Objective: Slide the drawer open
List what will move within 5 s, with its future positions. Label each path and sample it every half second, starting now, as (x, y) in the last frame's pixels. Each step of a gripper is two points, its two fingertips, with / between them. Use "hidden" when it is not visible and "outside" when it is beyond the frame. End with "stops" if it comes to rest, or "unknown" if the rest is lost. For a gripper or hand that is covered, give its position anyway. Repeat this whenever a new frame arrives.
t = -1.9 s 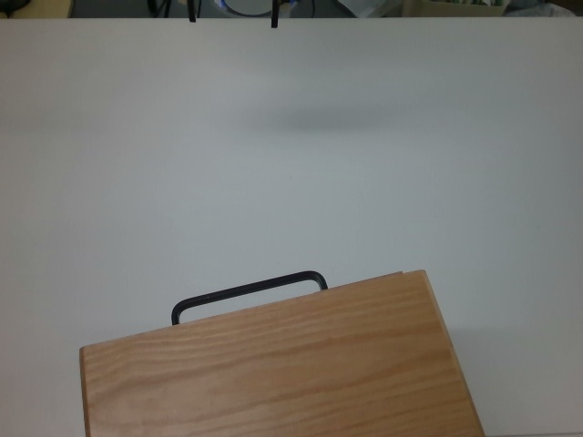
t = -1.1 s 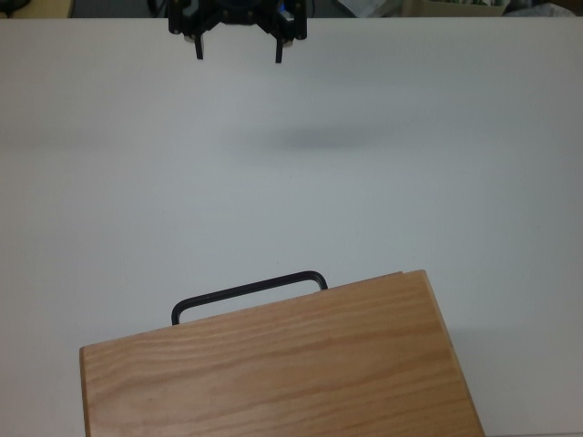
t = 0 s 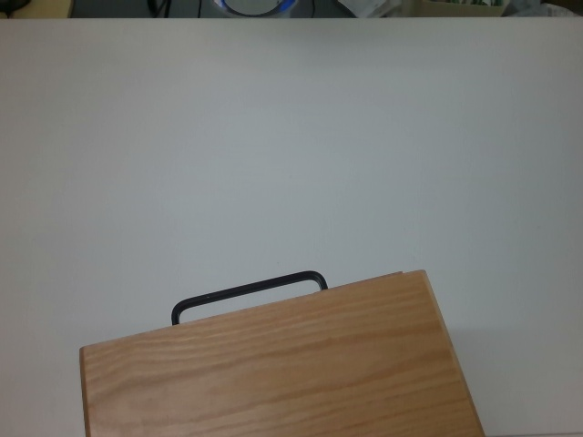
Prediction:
wooden drawer with black handle: (271, 398) (271, 398) (271, 398) (271, 398) (271, 398) (271, 398) (271, 395) (269, 389) (266, 372) (258, 332) (250, 295)
gripper: outside outside (228, 50)/(231, 56) (217, 163)/(217, 176) (246, 241)/(258, 260) (253, 270)/(266, 284) (261, 277)/(271, 285) (264, 282)/(271, 287) (264, 281)/(271, 286) (251, 226)/(258, 234) (244, 190)/(250, 199)

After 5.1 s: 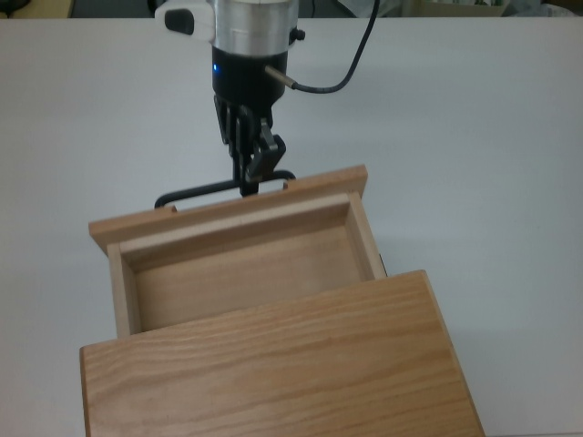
wooden drawer with black handle: (249, 290) (240, 247) (237, 237) stops
gripper: (242, 183)/(248, 192) (238, 135)/(245, 145) (241, 88)/(248, 98) (227, 75)/(239, 88) (197, 38)/(252, 61) (169, 18)/(243, 29) (180, 26)/(253, 32) (189, 19)/(261, 23) (186, 16)/(258, 18) (196, 18)/(268, 18) (209, 36)/(279, 34)

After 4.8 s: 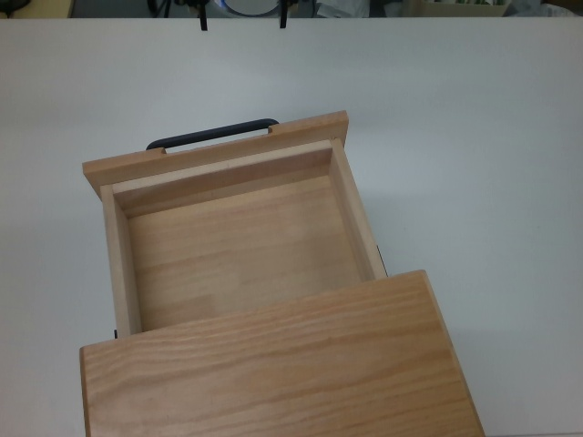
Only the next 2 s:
gripper: (208, 27)/(279, 25) (209, 40)/(279, 37) (209, 44)/(279, 41) stops

